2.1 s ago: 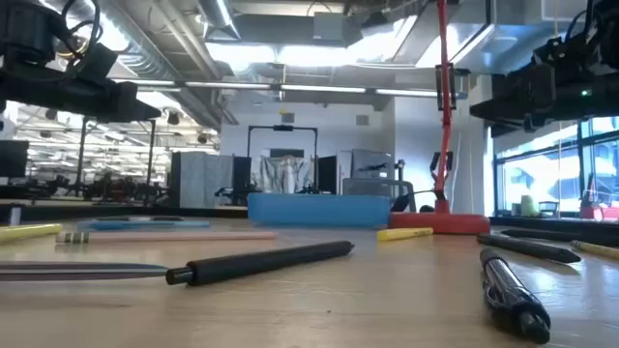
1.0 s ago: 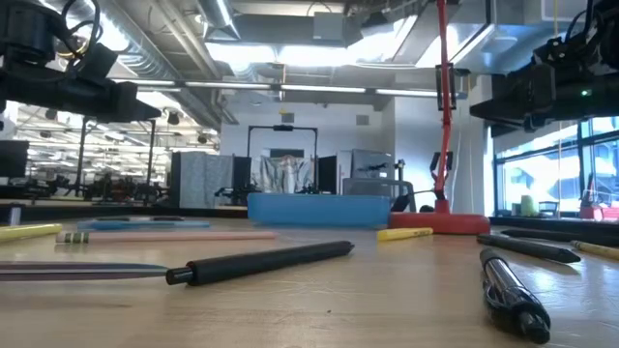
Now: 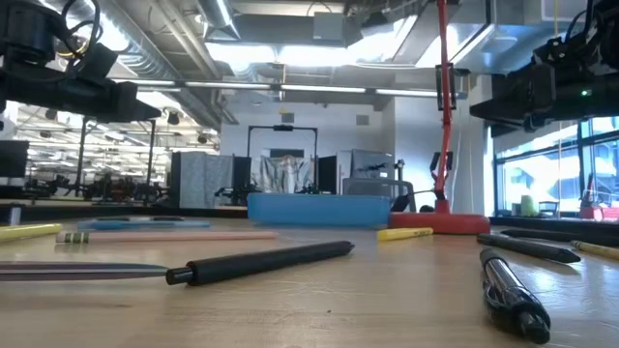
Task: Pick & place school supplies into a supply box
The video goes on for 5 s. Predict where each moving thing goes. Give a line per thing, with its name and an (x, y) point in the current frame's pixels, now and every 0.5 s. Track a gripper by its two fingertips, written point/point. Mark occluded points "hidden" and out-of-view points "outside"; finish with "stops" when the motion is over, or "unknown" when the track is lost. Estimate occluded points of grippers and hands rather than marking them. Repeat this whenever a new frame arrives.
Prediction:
robot's left gripper: (160, 116)/(160, 116) (160, 116)/(160, 116) (160, 117)/(160, 117) (160, 117)/(160, 117) (159, 116)/(159, 116) (165, 111)/(166, 111) (168, 99)/(172, 92) (184, 123)/(190, 118) (142, 178)/(154, 175) (109, 209)/(122, 211) (96, 225)/(108, 229)
robot's right gripper: (470, 112)/(470, 113) (470, 112)/(470, 113) (470, 112)/(470, 113) (470, 112)/(470, 113) (470, 112)/(470, 113) (470, 110)/(470, 111) (470, 104)/(470, 106) (471, 89)/(471, 90) stops

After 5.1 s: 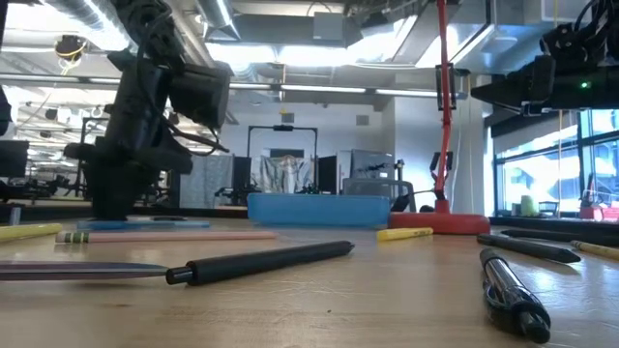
gray and black pen: (139, 219) (158, 197) (254, 142) hidden hidden hidden hidden hidden hidden hidden hidden
robot's left gripper: (98, 226)/(107, 228) (113, 210)/(115, 210) (260, 129)/(260, 128) (294, 182)/(294, 181) (289, 220)/(289, 220) (287, 215)/(288, 215) (276, 193)/(277, 192) (233, 148)/(235, 147) (140, 186)/(147, 189) (109, 211)/(119, 216) (98, 227)/(104, 231)
robot's right gripper: (470, 94)/(471, 95) (470, 94)/(471, 95) (470, 94)/(471, 95) (470, 94)/(471, 96) (470, 95)/(471, 97) (470, 95)/(471, 97) (470, 96)/(471, 97) (470, 108)/(470, 109) stops

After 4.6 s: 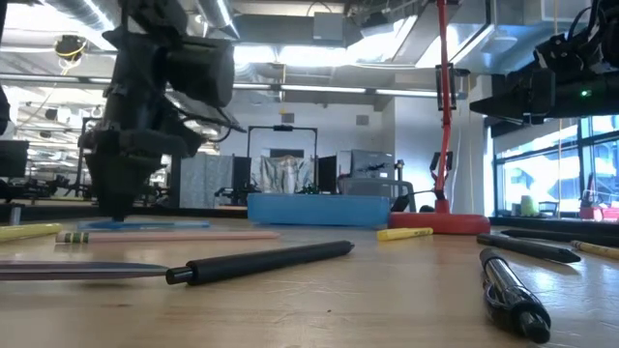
blue pen: (143, 225) (143, 225) (171, 204) (246, 158) (300, 144) hidden hidden hidden hidden hidden hidden
robot's left gripper: (105, 215)/(115, 219) (98, 228)/(103, 231) (102, 225)/(102, 225) (239, 146)/(240, 146) (283, 179)/(283, 179) (275, 214)/(275, 214) (279, 212)/(279, 213) (272, 207)/(272, 208) (288, 156)/(290, 153) (296, 134)/(301, 129) (291, 147)/(297, 142)
robot's right gripper: (470, 108)/(470, 109) (470, 108)/(470, 109) (470, 108)/(470, 109) (470, 104)/(470, 105) (470, 102)/(470, 103) (470, 103)/(470, 104) (470, 103)/(470, 104) (470, 103)/(470, 104) (472, 73)/(472, 76) (498, 132)/(500, 137) (516, 139)/(520, 144)

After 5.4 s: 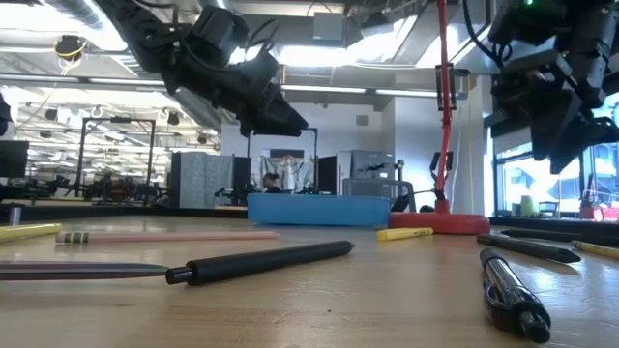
black pen: (563, 237) (563, 237) (563, 237) (562, 234) (560, 230) (511, 195) (390, 113) (339, 138) (316, 183) hidden hidden
robot's left gripper: (301, 134)/(306, 128) (303, 133)/(308, 127) (303, 134)/(308, 127) (300, 140)/(305, 133) (300, 140)/(305, 133) (282, 137)/(286, 130) (250, 138)/(254, 129) (231, 151)/(236, 141) (219, 156)/(222, 147) (183, 169)/(187, 160) (185, 180)/(187, 168)
robot's right gripper: (542, 161)/(558, 174) (597, 207)/(614, 209) outside outside outside (592, 227)/(595, 227) (406, 135)/(407, 137) (351, 166)/(352, 165) (329, 206)/(329, 204) (330, 222)/(329, 220) (330, 224)/(329, 219)

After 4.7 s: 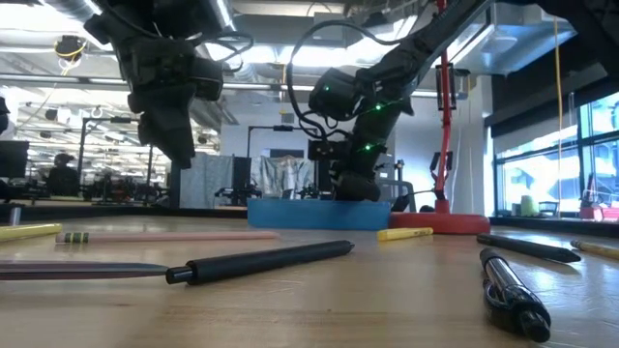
pink pencil: (167, 237) (167, 237) (163, 237) (154, 237) (144, 238) (154, 232) (183, 217) (244, 174) (293, 144) (300, 165) (307, 186)
robot's left gripper: (187, 168)/(189, 158) (178, 184)/(180, 171) (134, 230)/(139, 230) (112, 243)/(117, 246) (119, 245)/(120, 245) (125, 243)/(125, 244) (153, 221)/(153, 221) (201, 179)/(201, 179) (287, 145)/(287, 145) (303, 181)/(303, 181) (294, 209)/(294, 209)
robot's right gripper: (330, 223)/(330, 220) (329, 224)/(329, 219) (329, 224)/(329, 219) (329, 224)/(329, 219) (328, 223)/(328, 218) (328, 212)/(329, 207) (339, 189)/(339, 187) (387, 170)/(383, 170) (413, 182)/(406, 184) (406, 176)/(398, 178) (411, 196)/(400, 196)

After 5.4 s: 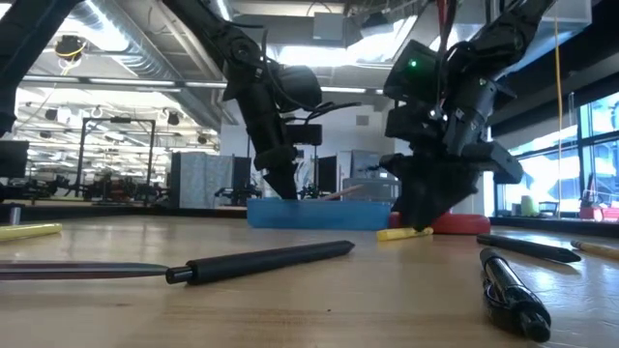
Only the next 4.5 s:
yellow highlighter: (404, 234) (404, 233) (404, 233) (404, 233) (398, 233) (331, 171) (326, 188) (322, 202) hidden hidden
robot's left gripper: (296, 208)/(296, 208) (295, 208)/(295, 208) (295, 208)/(296, 209) (304, 156)/(306, 156) (254, 121)/(256, 118) (206, 143)/(206, 139) (173, 155)/(175, 152) (165, 152)/(163, 149) (142, 150)/(150, 147) (79, 169)/(93, 170)
robot's right gripper: (414, 230)/(401, 227) (411, 235)/(398, 232) (411, 235)/(399, 232) (410, 245)/(403, 243) (397, 237)/(393, 236) (329, 173)/(328, 172) (320, 177)/(321, 176) (318, 213)/(318, 211) stops

